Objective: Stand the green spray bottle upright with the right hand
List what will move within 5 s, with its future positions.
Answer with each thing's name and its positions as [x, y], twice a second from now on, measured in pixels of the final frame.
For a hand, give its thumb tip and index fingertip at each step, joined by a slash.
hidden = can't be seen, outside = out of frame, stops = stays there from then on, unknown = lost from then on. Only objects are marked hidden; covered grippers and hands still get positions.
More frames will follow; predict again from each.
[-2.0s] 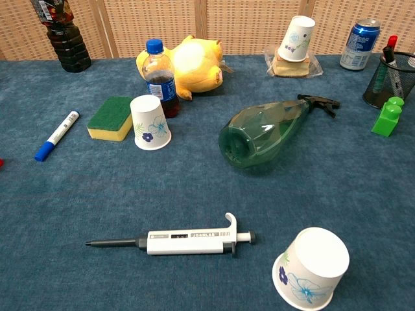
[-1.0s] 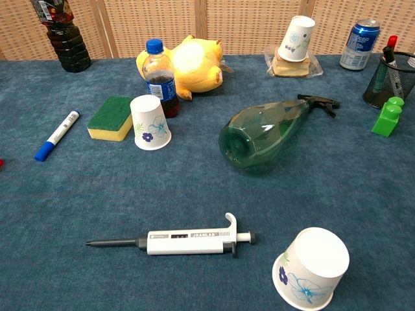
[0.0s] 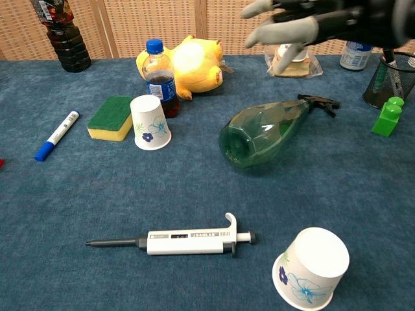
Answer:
green spray bottle: [267, 130] [267, 130] [267, 130] [278, 137] [311, 153] [336, 158] [331, 157] stops
five-fingered robot hand: [246, 45]/[242, 15] [183, 56]/[182, 35] [202, 113]/[196, 79] [225, 149]/[207, 105] [267, 169]/[240, 117] [297, 141]/[269, 100] [276, 15]/[267, 33] [302, 65]/[308, 67] [308, 86]/[311, 86] [311, 78]/[312, 82] [319, 91]/[320, 92]

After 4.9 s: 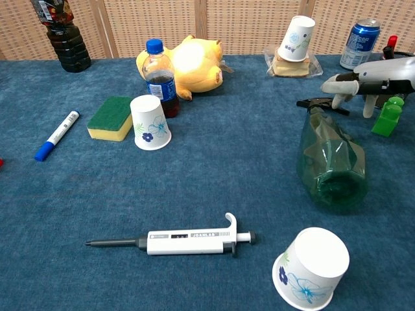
green spray bottle: [331, 157] [330, 158] [320, 154] [314, 152] [314, 152] [314, 152] [316, 151] [317, 150] [321, 147] [325, 140] [322, 122]
five-fingered robot hand: [322, 87]/[323, 89] [307, 104]/[307, 103] [265, 104]/[267, 103] [253, 90]/[258, 86] [289, 90]/[287, 60] [283, 123]/[273, 77] [268, 137]/[269, 103] [258, 142]/[264, 111] [269, 142]/[275, 113] [282, 146]/[279, 114] [269, 117]/[275, 82]

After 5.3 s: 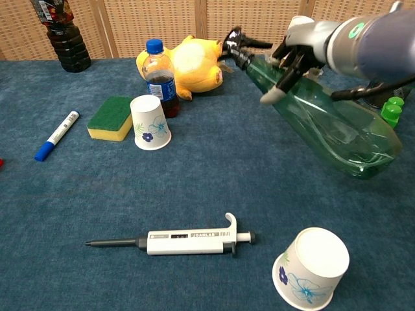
green spray bottle: [320, 111] [302, 78] [293, 61] [304, 53] [321, 51] [335, 59] [344, 66] [348, 67] [354, 69] stops
five-fingered robot hand: [261, 100]/[273, 62] [254, 36]/[269, 10] [263, 8]/[275, 0] [284, 8]/[296, 0] [302, 17]/[313, 0] [318, 32]/[331, 4] [328, 43]/[342, 9] [331, 48]/[341, 15] [335, 44]/[338, 14] [338, 31]/[339, 10] [352, 15]/[339, 6]

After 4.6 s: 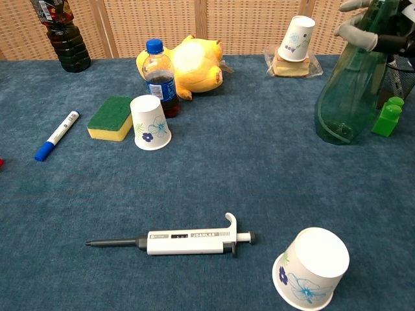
five-fingered robot hand: [338, 29]/[339, 9] [355, 11]/[340, 5] [370, 0]/[342, 2] [377, 0]/[346, 1] [379, 0]/[346, 4] [384, 0]/[348, 1] [401, 0]/[363, 0] [410, 0]/[384, 1] [414, 0]/[397, 2] outside outside

